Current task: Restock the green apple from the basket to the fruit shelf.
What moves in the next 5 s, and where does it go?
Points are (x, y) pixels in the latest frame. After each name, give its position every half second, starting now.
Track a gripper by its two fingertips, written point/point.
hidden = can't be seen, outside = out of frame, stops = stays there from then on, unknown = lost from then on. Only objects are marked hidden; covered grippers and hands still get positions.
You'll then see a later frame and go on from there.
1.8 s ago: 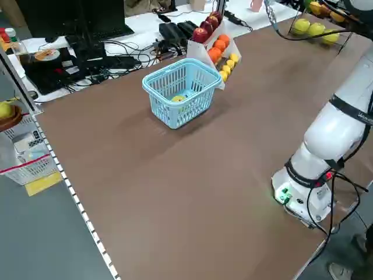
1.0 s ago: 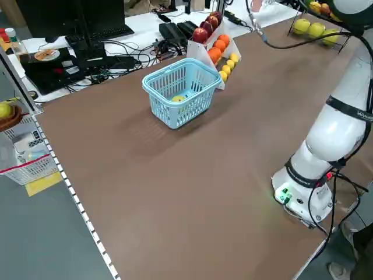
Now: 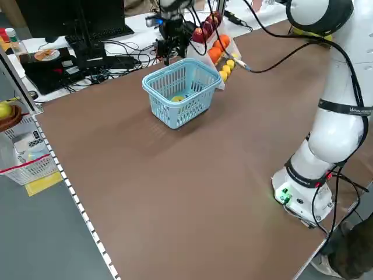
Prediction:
green apple: (178, 104) (178, 104) (178, 104) (178, 104) (178, 104) (178, 104) (178, 104) (178, 104) (178, 104) (180, 96) (184, 78)
black robot gripper: (167, 65)/(183, 57) (172, 82)/(186, 74) (175, 94)/(189, 85) (176, 101)/(190, 92) (175, 104)/(189, 96) (174, 107)/(188, 99) (173, 107)/(186, 99) (173, 107)/(186, 99) (173, 107)/(185, 99) (175, 99)/(186, 92) (179, 80)/(191, 73)

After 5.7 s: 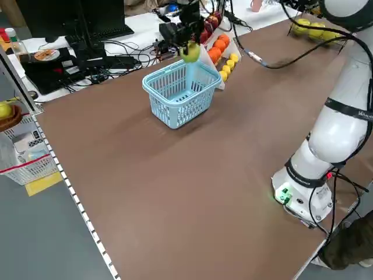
green apple: (190, 52) (227, 32) (264, 13) (288, 3) (292, 6) (295, 9) (298, 12) hidden hidden hidden hidden
black robot gripper: (185, 54)/(197, 46) (223, 35)/(233, 28) (261, 16)/(269, 11) (285, 6)/(293, 1) (288, 10)/(297, 3) (292, 13)/(301, 5) (295, 16)/(304, 7) (295, 17)/(307, 7) (288, 17)/(300, 6) (270, 15)/(278, 3) (256, 14)/(261, 0)

